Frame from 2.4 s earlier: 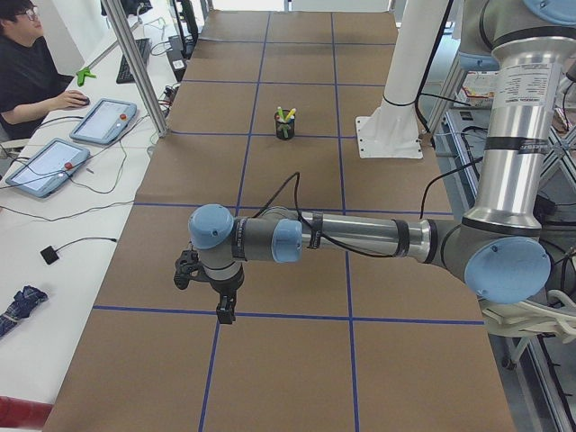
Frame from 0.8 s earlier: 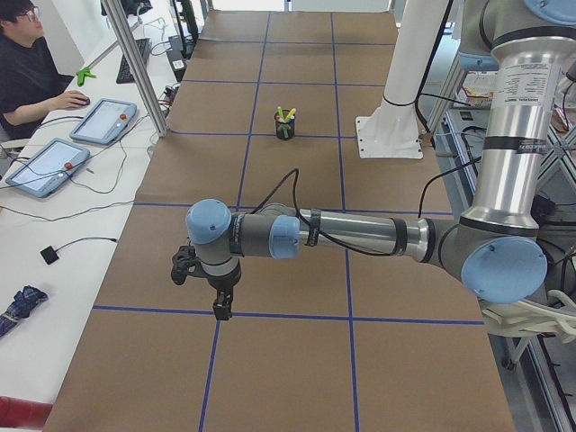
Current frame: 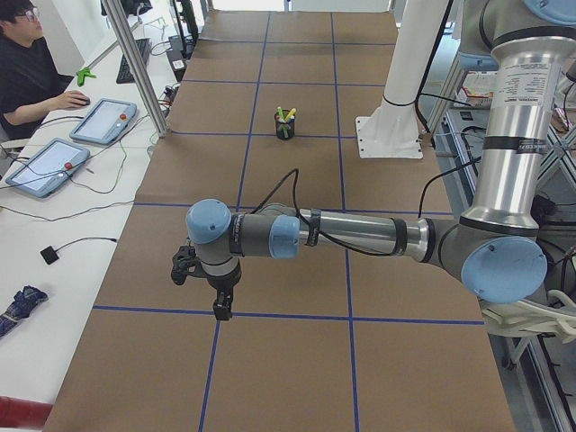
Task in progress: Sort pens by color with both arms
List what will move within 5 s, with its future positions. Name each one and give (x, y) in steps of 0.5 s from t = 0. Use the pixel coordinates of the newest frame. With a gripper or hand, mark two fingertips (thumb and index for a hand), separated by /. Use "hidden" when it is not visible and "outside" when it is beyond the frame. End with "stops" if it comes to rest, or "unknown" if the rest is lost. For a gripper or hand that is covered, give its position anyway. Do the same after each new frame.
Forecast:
robot's left gripper: (228, 315)/(235, 283) (227, 315)/(233, 283) (221, 307)/(229, 276) (217, 301)/(226, 270) (208, 287)/(218, 257) stops

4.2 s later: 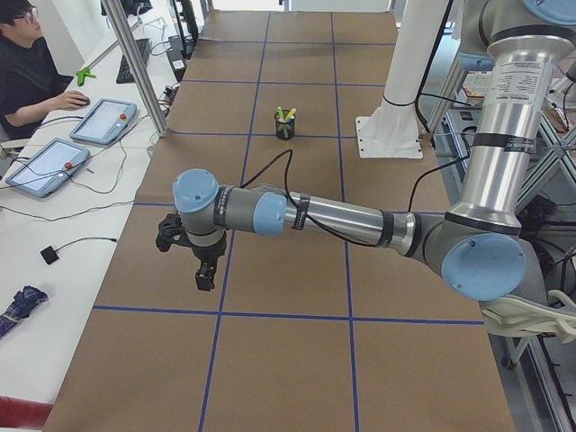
robot's right gripper: (281, 6)/(283, 1) (281, 6)/(282, 0) (281, 5)/outside (281, 5)/outside (281, 5)/outside (281, 5)/outside (281, 5)/outside (280, 5)/outside (268, 10)/(272, 4) (263, 29)/(269, 22) (275, 59)/(283, 51)

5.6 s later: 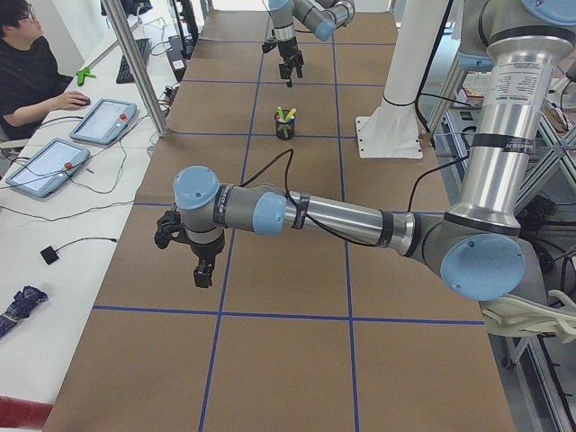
robot's left gripper: (208, 283)/(217, 253) (205, 280)/(215, 250) (205, 280)/(215, 250) (205, 280)/(215, 250) (204, 277)/(214, 247) (203, 276)/(213, 245) (203, 275)/(213, 244) (203, 274)/(213, 244) stops
robot's right gripper: (291, 88)/(300, 79) (292, 105)/(302, 97) (287, 116)/(297, 110) (286, 119)/(296, 113) (286, 120)/(295, 114) (287, 120)/(295, 115) (287, 121)/(295, 115) (289, 122)/(297, 117) (290, 122)/(297, 117) (290, 121)/(295, 118) (289, 113)/(292, 111)

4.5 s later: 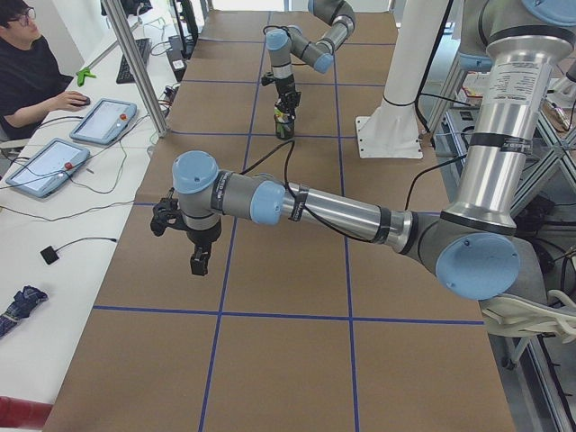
blue pen: hidden hidden hidden (275, 88) (252, 91) (226, 94) (203, 98) (207, 106) (212, 114) stops
hand on the right: (78, 95)/(87, 99) (78, 95)/(87, 99) (78, 95)/(87, 99) (77, 95)/(86, 99) (55, 67)/(61, 67) (31, 35)/(32, 32) (10, 12)/(9, 6) (23, 53)/(25, 51) (36, 94)/(41, 96) (40, 112)/(47, 116) (40, 112)/(46, 116)
robot's left gripper: (203, 271)/(212, 241) (203, 270)/(212, 240) (203, 268)/(212, 238) (205, 265)/(213, 235) (204, 260)/(211, 230) (203, 255)/(210, 225) (205, 252)/(211, 223) (206, 255)/(212, 226) (206, 255)/(212, 226) (206, 254)/(212, 226) (196, 223)/(203, 196)
robot's right gripper: (290, 121)/(295, 118) (289, 113)/(292, 112) (295, 95)/(298, 94) (287, 83)/(289, 82) (257, 79)/(259, 77) (224, 88)/(225, 86) (216, 101)/(216, 99) (221, 112)/(222, 110) (223, 114)/(223, 112) (224, 118)/(225, 108) (218, 108)/(219, 97)

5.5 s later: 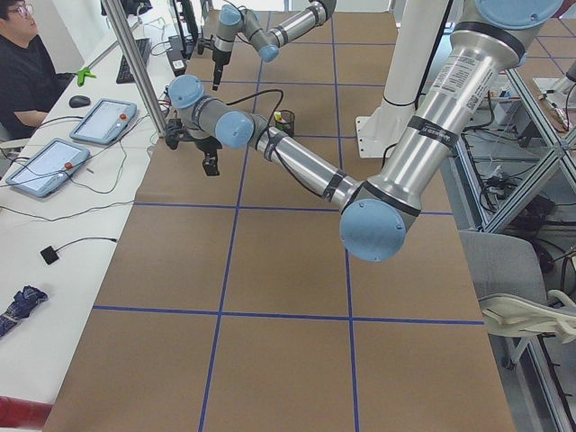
hand on the right: (40, 112)/(46, 116) (40, 112)/(46, 116) (42, 110)/(48, 113) (45, 105)/(52, 107) (48, 100)/(56, 102) (8, 70)/(17, 74) (6, 68)/(16, 72) (8, 68)/(18, 72) (11, 69)/(22, 73) (14, 69)/(25, 73) (15, 69)/(26, 73)
robot's left gripper: (219, 172)/(221, 148) (252, 141)/(251, 119) (276, 127)/(277, 107) (286, 120)/(290, 100) (281, 120)/(286, 102) (279, 124)/(284, 109) (282, 125)/(286, 113) (285, 124)/(288, 116) (284, 124)/(286, 118) (284, 124)/(285, 120) (285, 119)/(285, 119)
robot's right gripper: (216, 90)/(217, 80) (226, 79)/(228, 68) (235, 73)/(238, 63) (240, 72)/(243, 62) stops

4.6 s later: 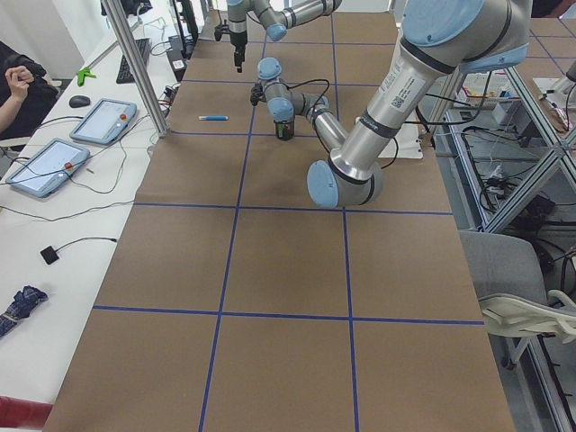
robot's left gripper: (284, 122)/(285, 120) (285, 119)/(285, 119) (280, 121)/(284, 110) (271, 112)/(274, 100) (271, 111)/(273, 100) (270, 117)/(271, 107) (271, 117)/(272, 109) (273, 118)/(274, 112) (275, 119)/(277, 113) stops

